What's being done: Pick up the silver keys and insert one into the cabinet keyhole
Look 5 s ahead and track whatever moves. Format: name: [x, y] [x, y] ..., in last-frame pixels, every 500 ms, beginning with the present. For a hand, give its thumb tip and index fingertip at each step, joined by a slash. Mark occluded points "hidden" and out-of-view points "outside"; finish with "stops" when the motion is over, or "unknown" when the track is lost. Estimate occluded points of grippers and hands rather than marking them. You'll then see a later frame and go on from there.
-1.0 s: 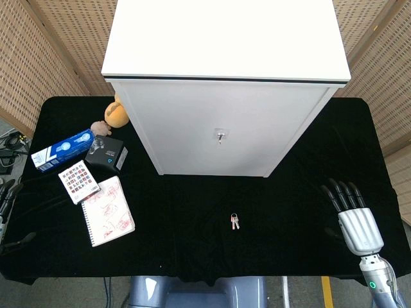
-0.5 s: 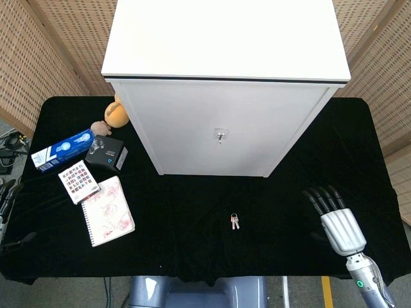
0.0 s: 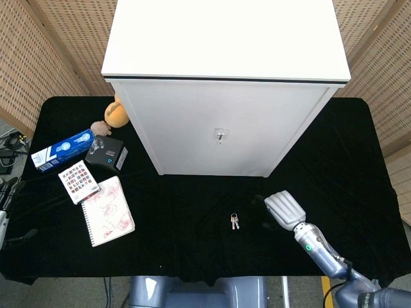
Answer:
silver keys on a ring: [235, 221] [235, 221] [235, 221] [235, 221] [235, 222] [236, 223] [234, 222] [227, 218] hidden hidden hidden
right robot hand: [263, 225]/[255, 198] [240, 217]/[235, 203] [234, 217]/[229, 207] [233, 218]/[229, 210] [234, 218]/[231, 213] [233, 218]/[231, 213] [231, 217]/[228, 212] [225, 216]/[221, 211] [216, 215]/[211, 210] [211, 200]/[206, 196] [211, 176]/[206, 173]

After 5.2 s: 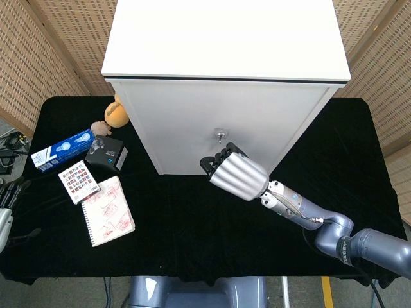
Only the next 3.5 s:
left robot hand: [40, 230]/[31, 182] [40, 230]/[30, 181] [40, 230]/[30, 181] [40, 230]/[30, 181] [40, 230]/[30, 181] [40, 231]/[31, 183] [40, 235]/[30, 187] [39, 239]/[28, 192]
right robot hand: [211, 167]/[205, 164] [212, 152]/[208, 149] [212, 149]/[209, 145] [213, 146]/[209, 142] [222, 151]/[217, 146] [257, 167]/[250, 156] [313, 199]/[304, 176] [333, 219]/[326, 189]

